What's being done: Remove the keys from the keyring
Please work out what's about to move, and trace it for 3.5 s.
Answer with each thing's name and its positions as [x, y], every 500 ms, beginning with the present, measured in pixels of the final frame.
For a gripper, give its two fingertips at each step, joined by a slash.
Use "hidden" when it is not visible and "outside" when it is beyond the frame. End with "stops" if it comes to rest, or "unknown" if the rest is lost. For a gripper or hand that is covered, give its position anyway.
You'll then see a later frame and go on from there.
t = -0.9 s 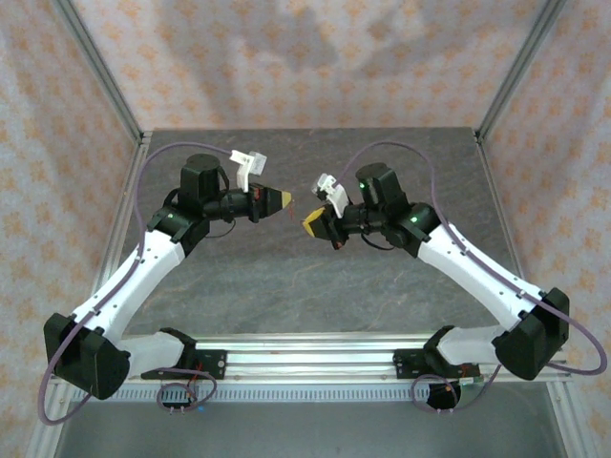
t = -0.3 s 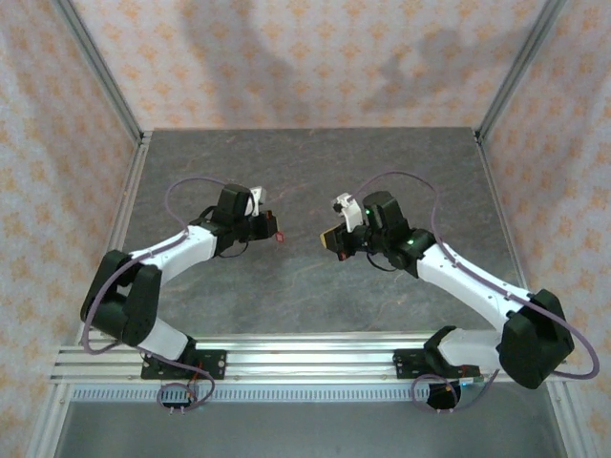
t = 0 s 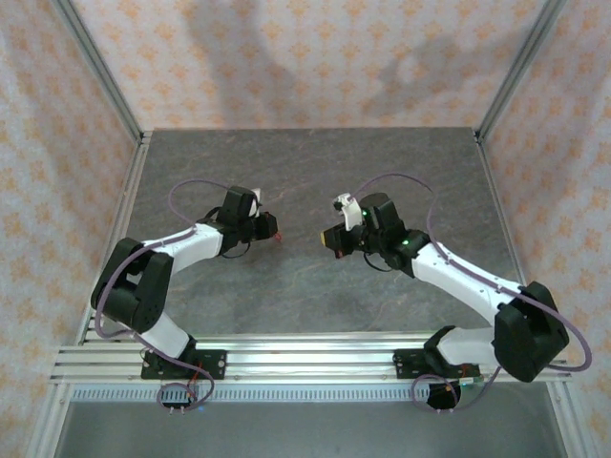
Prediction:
small silver key: [321, 237] hidden hidden [332, 232] stops
robot's left gripper: [270, 226]/[275, 225] [254, 206]/[266, 205] [248, 212]/[262, 211] [250, 216]/[263, 215] [243, 215]/[265, 214] [182, 207]/[218, 201] [175, 219]/[209, 214] [175, 211]/[210, 205]
robot's right gripper: [323, 235]/[323, 235] [328, 234]/[328, 234] [330, 226]/[330, 226] [333, 225]/[335, 226] [356, 215]/[370, 219] [391, 191]/[426, 197] [412, 214]/[446, 221] [414, 211]/[446, 218]

